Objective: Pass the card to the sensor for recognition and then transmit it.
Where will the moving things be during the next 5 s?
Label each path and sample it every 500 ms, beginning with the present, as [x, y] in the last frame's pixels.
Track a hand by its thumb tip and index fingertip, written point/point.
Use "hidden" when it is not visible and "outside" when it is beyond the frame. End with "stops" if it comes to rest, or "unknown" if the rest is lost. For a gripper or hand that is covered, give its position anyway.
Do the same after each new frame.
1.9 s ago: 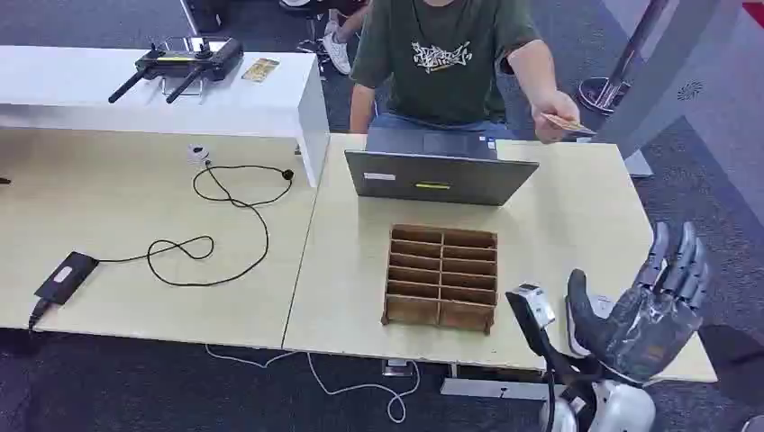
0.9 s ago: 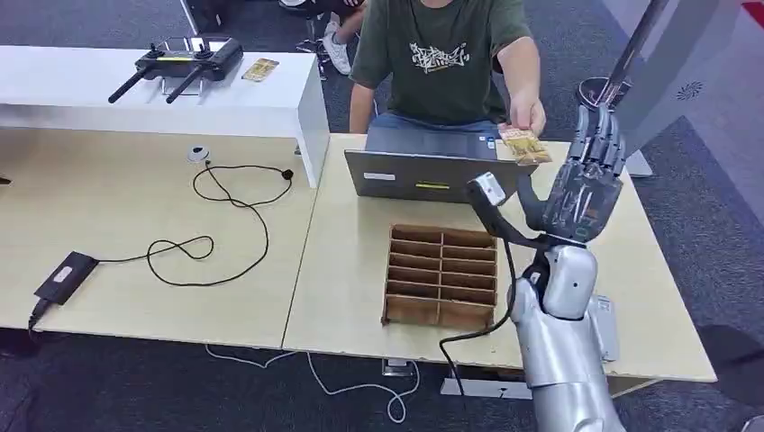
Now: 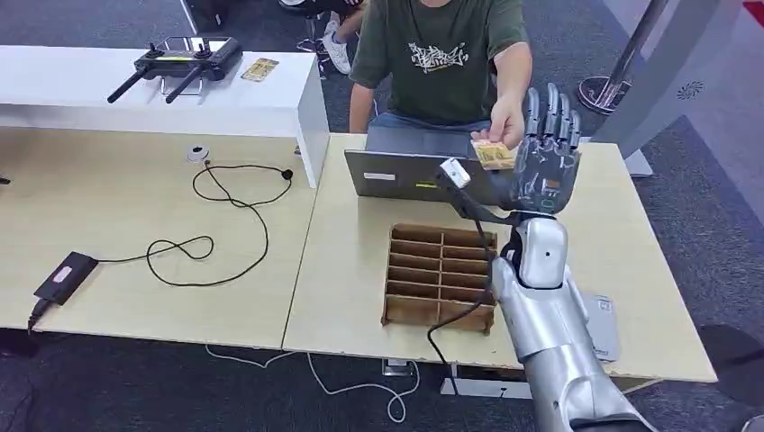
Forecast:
gold card: [493, 154] [494, 155] [494, 155] [497, 136] [505, 132] [506, 134] [524, 138] [534, 138] [537, 142] [550, 143] [564, 151]
robot hand: [493, 177]/[534, 91] [494, 178]/[534, 92] [494, 179]/[531, 93] [499, 144]/[513, 118] [502, 139]/[513, 124] [504, 139]/[514, 126] [522, 143]/[535, 129] [531, 144]/[546, 130] [536, 148]/[550, 134] [548, 150]/[563, 136] [563, 157]/[575, 143]
human hand: [494, 138]/[476, 136] [495, 141]/[476, 138] [495, 142]/[476, 138] [498, 130]/[477, 129] [487, 104]/[473, 109] [495, 123]/[490, 132] [496, 131]/[499, 141] stops

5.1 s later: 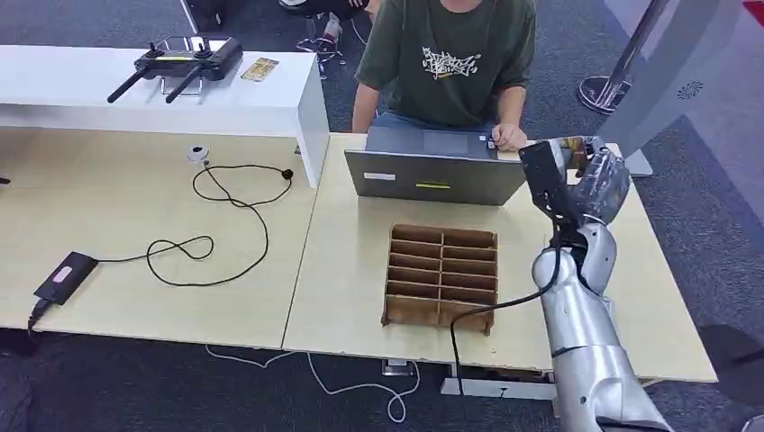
gold card: [567, 153] [591, 168] [600, 180] [624, 222] [638, 242] [653, 262] [658, 276] [660, 289] [663, 300] [650, 309] [627, 313]
robot hand: [566, 159]/[578, 144] [591, 174]/[604, 162] [600, 187]/[614, 175] [624, 229]/[637, 218] [638, 249]/[652, 239] [653, 269]/[666, 260] [657, 283]/[670, 274] [659, 295]/[672, 286] [662, 306]/[675, 298] [652, 315]/[665, 307] [632, 319]/[645, 310]

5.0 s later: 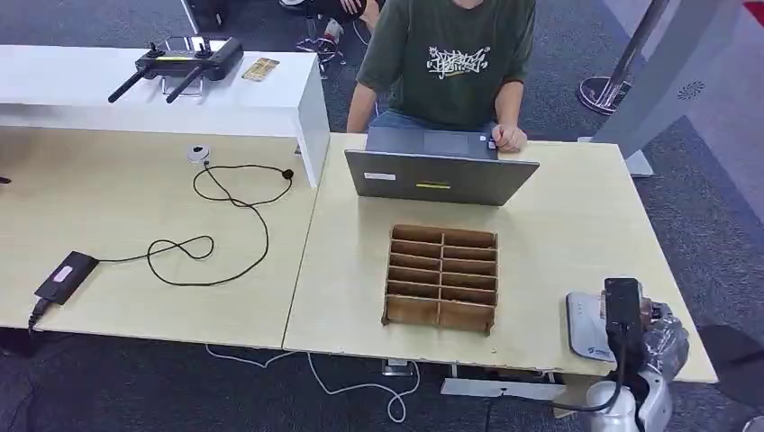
gold card: [627, 313] [616, 314] [610, 320] [617, 319] [627, 318] [645, 315] [653, 309] [651, 289] [662, 283] [651, 264] [625, 231]
robot hand: [632, 319]/[645, 310] [622, 320]/[636, 314] [618, 326]/[632, 321] [626, 326]/[640, 322] [634, 325]/[650, 321] [647, 321]/[664, 315] [652, 315]/[668, 308] [654, 293]/[669, 287] [665, 287]/[681, 283] [654, 269]/[671, 265] [628, 235]/[644, 228]
human hand: [495, 136]/[500, 148] [495, 136]/[500, 148] [495, 136]/[500, 148] [495, 136]/[500, 148] [495, 136]/[500, 148] [495, 136]/[500, 148] [495, 136]/[500, 148] [497, 136]/[500, 148] [501, 139]/[502, 150] [502, 148]/[508, 155] [520, 131]/[523, 138]

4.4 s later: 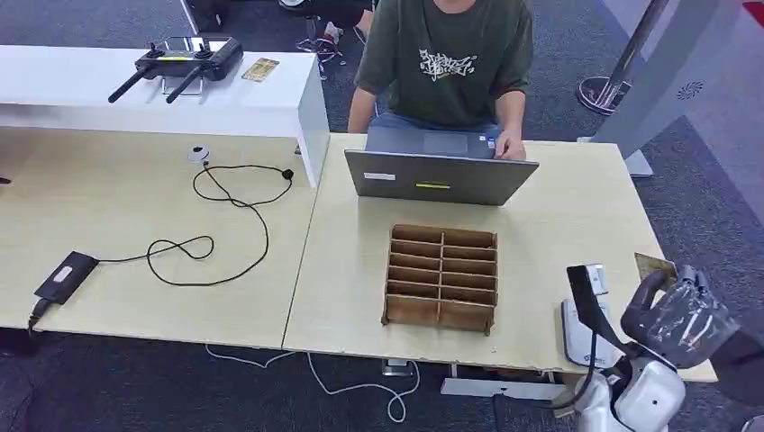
gold card: [657, 271] [630, 238] [604, 204] [570, 169] [532, 138] [485, 117] [431, 102] [377, 86] [327, 76] [288, 72] [288, 72]
robot hand: [659, 276]/[677, 272] [633, 242]/[649, 235] [607, 208]/[622, 198] [573, 173]/[588, 162] [535, 144]/[546, 129] [506, 137]/[518, 108] [485, 142]/[500, 94] [463, 147]/[482, 80] [454, 151]/[475, 74] [458, 154]/[481, 77] [480, 162]/[512, 90]
human hand: [498, 152]/[505, 159] [517, 134]/[520, 142] [536, 117]/[536, 125] [548, 120]/[559, 132] [523, 129]/[529, 145] [477, 121]/[475, 136] [431, 103]/[431, 116] [386, 86]/[388, 96] [400, 98]/[399, 106] [444, 123]/[438, 129] outside

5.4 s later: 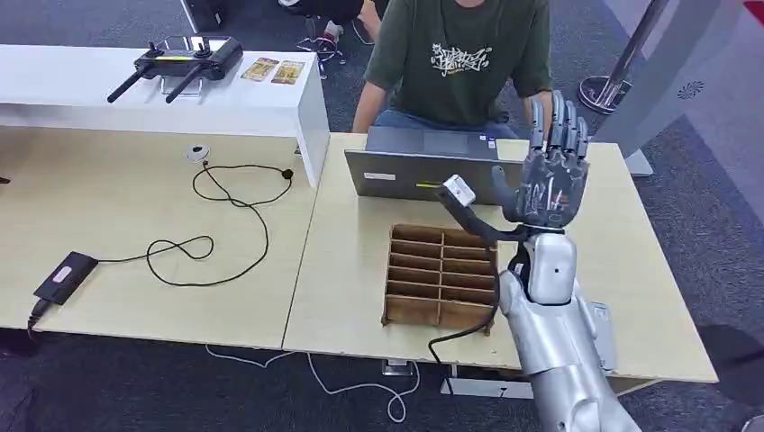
robot hand: [498, 168]/[536, 100] [511, 180]/[557, 114] [527, 198]/[579, 134] [530, 211]/[586, 151] [533, 227]/[591, 169] [540, 246]/[602, 192] [548, 266]/[614, 214] [554, 282]/[622, 232] [558, 299]/[624, 248] [559, 315]/[621, 260] [523, 325]/[567, 263]

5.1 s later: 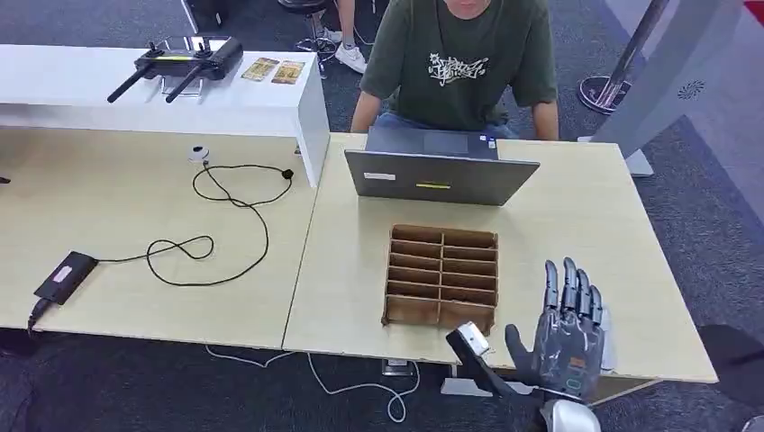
robot hand: [511, 327]/[550, 263] [488, 328]/[513, 261] [472, 333]/[494, 266] [466, 332]/[488, 267] [462, 330]/[483, 267] [462, 326]/[483, 263] [461, 322]/[480, 260] [461, 322]/[479, 257] [463, 327]/[477, 263] [473, 333]/[488, 270] [476, 333]/[493, 268]

